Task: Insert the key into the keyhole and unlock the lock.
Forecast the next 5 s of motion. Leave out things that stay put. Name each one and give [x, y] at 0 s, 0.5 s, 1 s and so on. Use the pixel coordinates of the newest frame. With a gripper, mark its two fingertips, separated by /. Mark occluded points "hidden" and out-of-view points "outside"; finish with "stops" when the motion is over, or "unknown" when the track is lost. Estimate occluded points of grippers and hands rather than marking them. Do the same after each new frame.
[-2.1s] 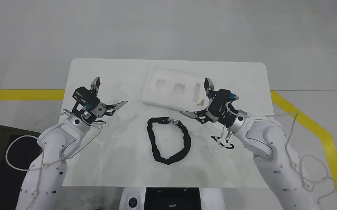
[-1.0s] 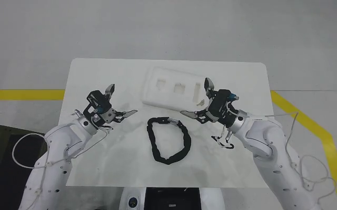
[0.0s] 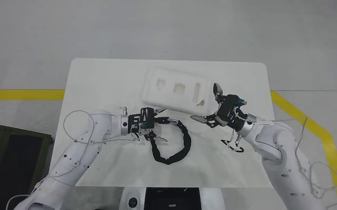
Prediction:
black chain lock: [169, 140] [169, 140] [169, 140] [169, 140] [169, 140] [169, 140] [169, 137] [166, 128] [161, 120] stops
left gripper: [166, 109]/[167, 141] [171, 112]/[171, 139] [175, 114]/[174, 132] [176, 115]/[175, 131] [177, 116]/[175, 129] [177, 117]/[177, 124] [177, 114]/[176, 119] [172, 102]/[172, 106] [163, 96]/[164, 100] stops
right gripper: [215, 83]/[190, 117] [223, 85]/[197, 118] stops

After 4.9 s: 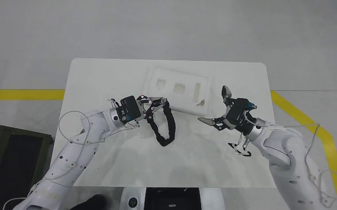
small metal key: [201, 103] [201, 103] [201, 103] [201, 103] [201, 103] [201, 103] [201, 100] [208, 96] [207, 94] [200, 96] [192, 98]
white foam block: [176, 90] [176, 90] [176, 90] [176, 90] [176, 90] [177, 90] [176, 89] [180, 88] [182, 87] stops
left gripper: [163, 98]/[164, 101] [163, 98]/[164, 102] [166, 99]/[166, 102] [166, 99]/[166, 102] [166, 99]/[166, 102] [166, 99]/[166, 102] [166, 99]/[166, 102] [167, 99]/[167, 102] [168, 99]/[168, 102] stops
right gripper: [224, 86]/[198, 119] [213, 87]/[190, 118] [209, 96]/[190, 117] [205, 94]/[189, 110] [203, 97]/[193, 107] [202, 101]/[200, 103] [203, 98]/[201, 100] [209, 93]/[207, 95] [209, 92]/[207, 94] [202, 94]/[201, 96] [196, 96]/[195, 98]

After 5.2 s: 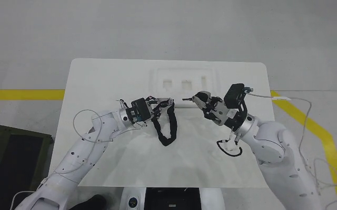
small metal key: [189, 99] [187, 102] [186, 104] stops
left gripper: [171, 98]/[171, 103] [174, 99]/[175, 104] [178, 101]/[179, 106] stops
right gripper: [194, 97]/[192, 99] [191, 99]/[189, 102] [188, 102]/[186, 104] [189, 102]/[187, 104] [189, 102]/[187, 104] [189, 102]/[187, 104] [189, 102]/[187, 104] [189, 102]/[187, 104] [187, 101]/[185, 104] [185, 101]/[184, 103] [189, 95]/[179, 107]

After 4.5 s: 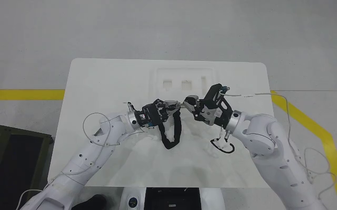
right gripper: [185, 101]/[183, 103] [189, 94]/[179, 107] [194, 89]/[177, 109] [201, 87]/[185, 104] [192, 96]/[191, 99] [189, 98]/[189, 100] [187, 101]/[186, 103] [186, 103]/[185, 105] [188, 101]/[187, 103] [186, 102]/[186, 104] [185, 103]/[184, 107]

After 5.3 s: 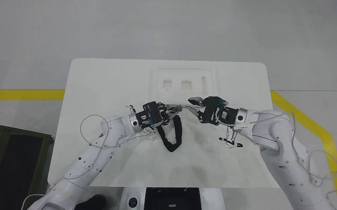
black chain lock: [170, 128] [170, 127] [171, 125] [174, 123] [176, 119] stops
small metal key: [179, 108] [177, 105] [176, 100] [180, 99] [182, 98] [181, 98] [178, 99] [177, 98] [178, 94] stops
left gripper: [179, 105]/[179, 112] [177, 102]/[178, 109] [176, 97]/[178, 104] [181, 96]/[183, 104] [183, 96]/[186, 104] [181, 92]/[187, 109] [177, 87]/[187, 113] [175, 88]/[183, 109] [177, 93]/[180, 101] stops
right gripper: [188, 100]/[185, 107] [193, 85]/[179, 116] [195, 87]/[177, 118] [188, 96]/[172, 120] [183, 105]/[176, 114] [180, 104]/[177, 109] [179, 101]/[177, 106] [179, 101]/[177, 106] [180, 101]/[178, 107] [184, 98]/[178, 109] [195, 90]/[178, 112]

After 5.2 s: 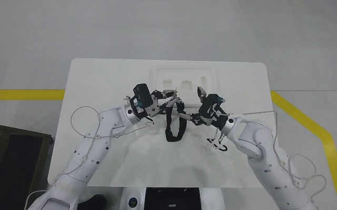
black chain lock: [176, 120] [177, 122] [177, 123] [177, 123] [177, 123] [176, 125] stops
small metal key: [175, 92] [181, 100] [183, 103] [184, 103] [183, 104] [182, 108] stops
left gripper: [176, 91]/[180, 99] [181, 99]/[182, 105] [183, 100]/[183, 108] [183, 101]/[183, 108] [182, 101]/[182, 109] [184, 105]/[183, 112] stops
right gripper: [199, 87]/[177, 114] [200, 85]/[180, 110] [189, 95]/[181, 106] [185, 98]/[181, 106] [186, 94]/[179, 108] [196, 82]/[181, 117] [184, 98]/[182, 118] [184, 102]/[182, 115] [183, 106]/[182, 111] [183, 106]/[183, 110] [185, 105]/[184, 109]

